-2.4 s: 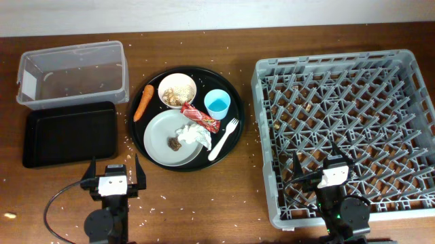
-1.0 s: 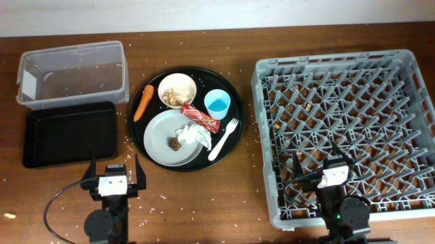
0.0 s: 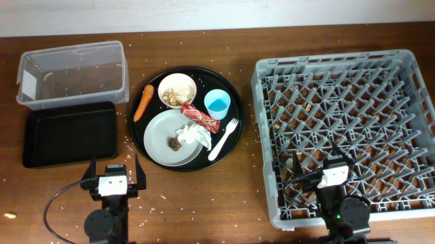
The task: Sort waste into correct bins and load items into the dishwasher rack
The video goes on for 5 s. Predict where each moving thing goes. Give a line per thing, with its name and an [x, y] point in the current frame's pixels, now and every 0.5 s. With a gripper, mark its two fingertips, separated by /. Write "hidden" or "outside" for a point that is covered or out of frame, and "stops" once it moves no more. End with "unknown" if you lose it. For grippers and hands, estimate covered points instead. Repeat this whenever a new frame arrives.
pink bowl: [177, 91] [177, 91] [177, 91] [177, 91] [177, 91] [177, 91] [177, 91] [177, 91] [176, 90] [161, 95] [126, 112]
rice and food scraps: [178, 95] [178, 95] [178, 95] [178, 95] [178, 95] [178, 95] [178, 95] [178, 95] [177, 94] [160, 99] [122, 115]
robot's left gripper: [96, 158]/[135, 155] [96, 158]/[135, 155] [95, 158]/[134, 155] [79, 140]/[125, 139] [82, 57]/[126, 66] [152, 58]/[183, 68] [186, 69]/[210, 72] [191, 88]/[201, 87] [195, 84]/[195, 84] [191, 79]/[191, 79] [149, 73]/[149, 73]
robot's right gripper: [296, 151]/[332, 144] [296, 151]/[332, 144] [298, 150]/[334, 144] [310, 141]/[351, 134] [314, 103]/[359, 95] [283, 100]/[317, 94] [287, 103]/[310, 99] [288, 106]/[310, 102] stops

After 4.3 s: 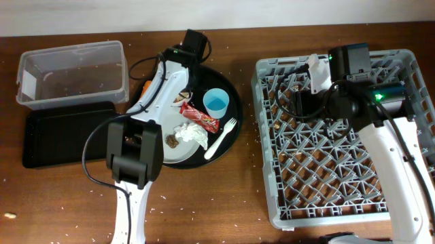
pink bowl: [175, 89] [140, 105] [105, 122] [76, 133] [69, 127] [64, 126] [73, 123] [62, 123] [64, 127] [51, 136] [88, 105]
rice and food scraps: [175, 93] [137, 108] [99, 124] [68, 136] [62, 135] [57, 137] [68, 143] [75, 139] stops
robot's left gripper: [194, 85]/[194, 85] [169, 76]/[169, 76] [122, 83]/[122, 83] [91, 121]/[91, 121] [82, 111]/[82, 111] [68, 116]/[68, 116] [70, 108]/[70, 108] [51, 112]/[51, 112] [52, 114]/[52, 114] [49, 119]/[49, 119] [46, 90]/[46, 90]

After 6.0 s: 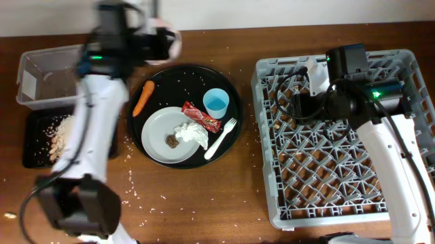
pink bowl: [163, 43] [193, 65] [193, 75] stops
orange carrot: [143, 98] [143, 98] [145, 98] [146, 99] [148, 101] [150, 102] [143, 88] [109, 84] [72, 123] [92, 138] [97, 133]
robot's left gripper: [168, 36]/[168, 36] [205, 73]/[205, 73] [181, 71]/[204, 78] [135, 77]/[158, 81] [141, 99]/[160, 104] [145, 101]/[161, 105] [152, 101]/[157, 103] [105, 53]/[112, 53] [75, 132]/[80, 128] [87, 143]/[90, 136] [75, 110]/[93, 95]

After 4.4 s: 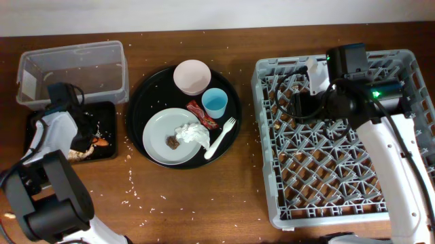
orange carrot: [90, 140] [97, 133] hidden [95, 132] stops
crumpled white napkin: [193, 135] [193, 135] [193, 135] [186, 132] [150, 115] [114, 98] [92, 88] [92, 88] [92, 88] [92, 88] hidden
blue cup: [215, 103] [215, 103] [215, 103] [215, 103] [215, 103] [215, 103] [215, 103] [215, 103] [215, 103] [207, 93] [201, 78]
robot's left gripper: [87, 143]/[89, 138] [76, 127]/[89, 110] [166, 103]/[187, 112] [176, 128]/[190, 140] [169, 92]/[169, 92] [52, 66]/[85, 58] [169, 94]/[193, 101] [196, 94]/[209, 97] [206, 99]/[211, 100] [203, 103]/[203, 103] [181, 74]/[181, 74]
robot's right gripper: [289, 109]/[309, 106] [289, 109]/[309, 106] [289, 109]/[309, 106] [289, 110]/[309, 107] [289, 111]/[309, 108] [289, 111]/[309, 108] [289, 111]/[309, 108] [289, 111]/[309, 108] [289, 111]/[309, 108] [289, 111]/[309, 108] [272, 89]/[291, 88]

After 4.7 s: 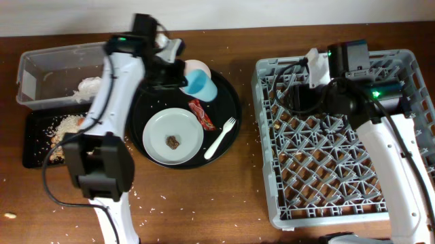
blue cup: [200, 85] [201, 73] [202, 63] [203, 55] [214, 53] [273, 62] [322, 129] [311, 150] [304, 163] hidden hidden
robot's left gripper: [189, 84]/[189, 84] [186, 72]/[186, 72] [192, 59]/[192, 59] [193, 57]/[193, 57] [196, 59]/[196, 58] [186, 72]/[191, 70] [163, 79]/[173, 78] [162, 79]/[173, 78] [158, 79]/[177, 78] [126, 86]/[154, 77] [126, 86]/[155, 78]
robot's right gripper: [285, 99]/[305, 96] [265, 83]/[285, 80] [235, 64]/[244, 52] [206, 71]/[213, 54] [208, 65]/[213, 54] [275, 59]/[283, 62] [316, 130]/[336, 133] [297, 151]/[323, 152] [280, 86]/[307, 88] [203, 76]/[221, 78] [208, 91]/[215, 91]

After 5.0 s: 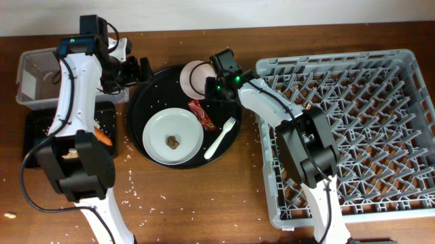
pink bowl: [198, 80] [185, 90] [179, 94] [181, 97] [191, 92] [250, 63] [334, 60] [339, 62] [336, 66] [322, 77] [319, 79]
robot's left gripper: [126, 86]/[155, 78] [126, 86]/[155, 78] [114, 88]/[142, 77] [102, 91]/[129, 79] stops
robot's right gripper: [208, 91]/[215, 91] [215, 88]/[220, 87] [187, 91]/[202, 90] [194, 90]/[200, 90] [198, 92]/[198, 92] [278, 54]/[279, 54] [345, 63]/[345, 63] [357, 59]/[357, 59] [333, 53]/[333, 53] [324, 63]/[324, 63] [323, 61]/[324, 61]

